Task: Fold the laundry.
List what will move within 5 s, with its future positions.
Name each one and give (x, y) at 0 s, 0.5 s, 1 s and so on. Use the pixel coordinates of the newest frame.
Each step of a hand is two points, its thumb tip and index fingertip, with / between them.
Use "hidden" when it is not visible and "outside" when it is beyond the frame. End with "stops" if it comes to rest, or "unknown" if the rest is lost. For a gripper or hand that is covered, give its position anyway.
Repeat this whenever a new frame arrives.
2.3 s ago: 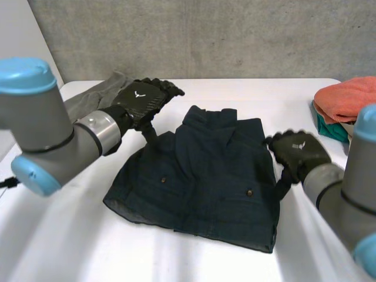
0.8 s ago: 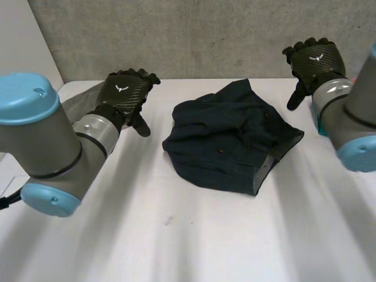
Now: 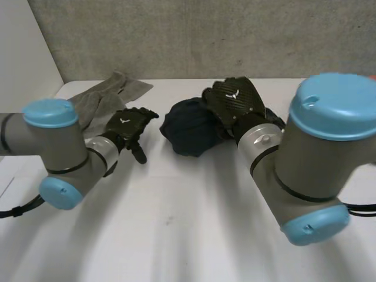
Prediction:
dark navy shorts: (214, 125) (180, 117) (145, 110) (176, 147) (184, 160) (183, 160) (185, 157) (180, 109) (193, 85) (192, 71) (193, 137)
left robot hand: (143, 161)/(157, 116) outside outside (103, 68)/(97, 26) (123, 197)/(134, 150) (125, 242)/(144, 198) (131, 215)/(142, 190) (77, 73)/(78, 60) (93, 22)/(95, 11) (111, 56)/(114, 43) (123, 175)/(131, 156)
right robot hand: (222, 135)/(206, 105) outside outside (256, 63)/(255, 16) (265, 177)/(246, 127) (259, 206)/(236, 172) (251, 194)/(237, 175) (290, 87)/(279, 73) (286, 29)/(279, 15) (268, 56)/(262, 39) (262, 159)/(250, 145)

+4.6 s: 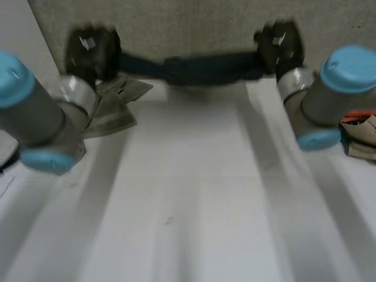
dark navy shorts: (191, 68) (194, 154) (196, 180) (198, 205) (199, 210) stops
left robot hand: (114, 66)/(117, 52) (125, 203)/(135, 182) (160, 179)/(174, 161) (196, 156)/(213, 139) (205, 162)/(223, 149) (174, 145)/(184, 134) (195, 161)/(214, 147) (184, 151)/(200, 134) (198, 158)/(221, 137) (200, 157)/(211, 149) (146, 149)/(154, 141)
right robot hand: (265, 65)/(258, 47) (261, 183)/(248, 170) (263, 210)/(250, 197) (265, 237)/(251, 225) (264, 243)/(249, 233) (263, 239)/(248, 229) (263, 236)/(248, 224) (263, 235)/(249, 225) (260, 237)/(246, 226) stops

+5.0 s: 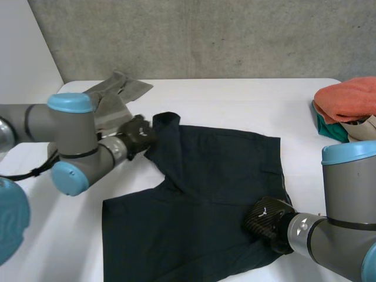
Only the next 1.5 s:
dark navy shorts: (197, 209) (197, 209) (197, 209) (188, 203)
left robot hand: (146, 149)/(154, 141) (133, 160)/(160, 125) (154, 154)/(165, 142) (120, 160)/(128, 150)
right robot hand: (259, 237)/(244, 226) (258, 231)/(243, 220) (258, 231)/(244, 219) (259, 227)/(245, 216)

